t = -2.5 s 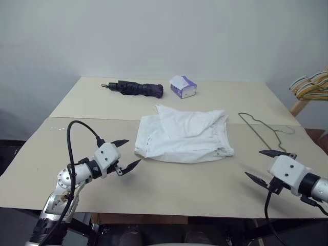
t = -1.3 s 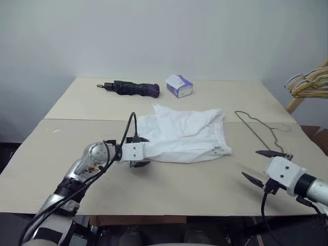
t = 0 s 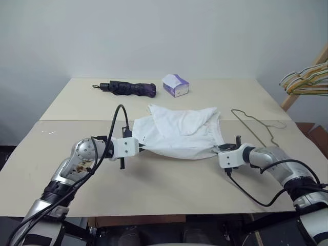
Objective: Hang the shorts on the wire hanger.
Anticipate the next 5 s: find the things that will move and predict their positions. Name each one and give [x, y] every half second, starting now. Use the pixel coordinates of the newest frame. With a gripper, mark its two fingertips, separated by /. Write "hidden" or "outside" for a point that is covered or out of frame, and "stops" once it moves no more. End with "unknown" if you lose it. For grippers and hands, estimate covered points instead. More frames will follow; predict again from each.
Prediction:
white shorts: [179, 133] [176, 148] [179, 63] [167, 114] [165, 145] [167, 154] [168, 151] [172, 140] [174, 134] stops
green wire hanger: [259, 129] [263, 130] [268, 128] [263, 128] [261, 129] [261, 129] [264, 125] [284, 108] [293, 100] stops
left gripper: [145, 145]/[145, 149] [132, 151]/[132, 155] [110, 31]/[112, 31] [114, 125]/[115, 128] [121, 174]/[120, 185] [129, 184]/[124, 206] [136, 133]/[143, 157] [148, 121]/[156, 143] [146, 118]/[156, 138] [142, 119]/[153, 140] [140, 119]/[152, 139]
right gripper: [216, 147]/[215, 150] [222, 150]/[222, 153] [244, 37]/[241, 42] [216, 121]/[215, 125] [216, 162]/[218, 172] [228, 169]/[233, 188] [268, 121]/[253, 140] [285, 111]/[266, 122] [293, 109]/[276, 114] [290, 114]/[284, 117] [288, 116]/[287, 118]

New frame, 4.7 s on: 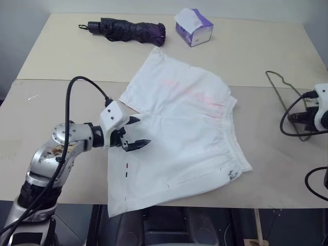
white shorts: [174, 134] [175, 135] [175, 139] [172, 144] [168, 145] [167, 148] [167, 150] stops
green wire hanger: [293, 101] [281, 95] [252, 83] [208, 81] [188, 85] [182, 91] [173, 84] [162, 69] [160, 65] [163, 68] [168, 71]
left gripper: [140, 120]/[151, 140] [143, 115]/[155, 129] [150, 105]/[165, 104] [174, 90]/[177, 90] [180, 83]/[183, 83] [177, 86]/[180, 87] [167, 80]/[170, 81] [147, 64]/[150, 65] [140, 60]/[143, 61] [144, 63]/[146, 65] [150, 73]/[154, 75]
right gripper: [289, 116]/[287, 118] [277, 112]/[276, 114] [250, 103]/[249, 104] [213, 111]/[211, 113] [197, 121]/[195, 122] [194, 122]/[191, 125] [207, 122]/[198, 135] [205, 129]/[199, 142] [193, 132]/[191, 141] [187, 133]/[184, 140] [185, 136]/[184, 138]

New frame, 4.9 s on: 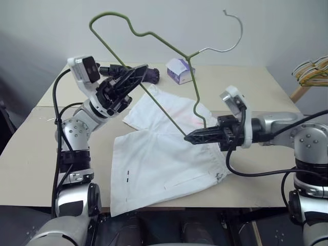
white shorts: [167, 151] [167, 151] [165, 152] [164, 153] [165, 153] [166, 153] [168, 151] [169, 147] [169, 144] [163, 147] [157, 153]
green wire hanger: [165, 70] [204, 83] [250, 128] [259, 150] [248, 147] [241, 142] [234, 135] [227, 126] [219, 119] [209, 117] [198, 120]
left gripper: [146, 65]/[148, 66] [153, 106]/[160, 114] [147, 129]/[156, 144] [146, 133]/[154, 150] [148, 133]/[156, 150] [147, 133]/[156, 150] [146, 133]/[155, 150] [145, 134]/[154, 151] [143, 134]/[153, 151] [138, 105]/[149, 124] [140, 76]/[147, 100]
right gripper: [185, 136]/[184, 138] [208, 134]/[207, 136] [250, 167]/[249, 169] [262, 186]/[261, 188] [251, 181]/[250, 183] [248, 174]/[247, 176] [244, 165]/[243, 167] [238, 156]/[237, 158] [232, 150]/[231, 151] [227, 151]/[226, 152] [221, 149]/[220, 151]

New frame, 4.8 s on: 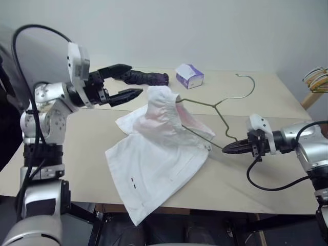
white shorts: [159, 151] [154, 157] [149, 160] [149, 160] [147, 160] [143, 158] [141, 155] [140, 155] [156, 153] [164, 154] [176, 151]
green wire hanger: [203, 116] [191, 125] [184, 124] [184, 124] [182, 116] [178, 105] [175, 96] [175, 95] [171, 106] [171, 111] [173, 111]
left gripper: [132, 67]/[143, 90] [153, 90]/[151, 115] [160, 110]/[158, 125] [159, 121]/[159, 124] [157, 114]/[157, 117] [152, 106]/[152, 109] [149, 99]/[149, 102] [148, 99]/[148, 101] [144, 108]/[143, 110] [145, 112]/[144, 114] [147, 112]/[147, 114]
right gripper: [222, 149]/[222, 151] [219, 148]/[218, 150] [215, 146]/[214, 147] [215, 145]/[214, 146] [212, 128]/[210, 140] [204, 140]/[196, 148] [196, 144]/[183, 150] [188, 141]/[186, 143] [207, 131]/[206, 133] [217, 131]/[216, 132] [227, 116]/[225, 119]

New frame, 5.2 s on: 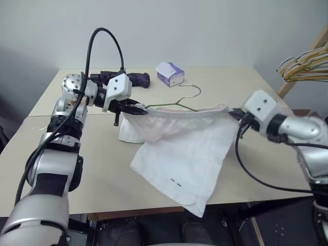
white shorts: [181, 149] [189, 143] [187, 143] [187, 146] [188, 149] [189, 149] [212, 138] [279, 119] [295, 132] [296, 126] [295, 128]
green wire hanger: [174, 111] [177, 108] [178, 110] [178, 113] [178, 114] [184, 115] [240, 100] hidden hidden hidden hidden
left gripper: [148, 112]/[148, 114] [152, 109]/[152, 111] [153, 111]/[153, 113] [153, 114]/[153, 115] [154, 115]/[153, 117] [157, 96]/[156, 116] [148, 72]/[157, 94] [168, 86]/[177, 107] [168, 89]/[178, 110] stops
right gripper: [230, 109]/[229, 112] [216, 100]/[216, 104] [209, 106]/[207, 115] [210, 112]/[208, 120] [212, 118]/[210, 124] [215, 122]/[213, 126] [253, 122]/[252, 125] [315, 106]/[312, 109] outside outside outside

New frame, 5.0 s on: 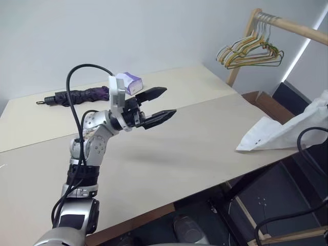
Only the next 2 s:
white shorts: [295, 128] [294, 133] [292, 137] [294, 145] [300, 153]
left gripper: [167, 89]/[177, 110] [168, 86]/[177, 109] [167, 85]/[175, 108] [155, 91]/[164, 111] [137, 100]/[149, 115]

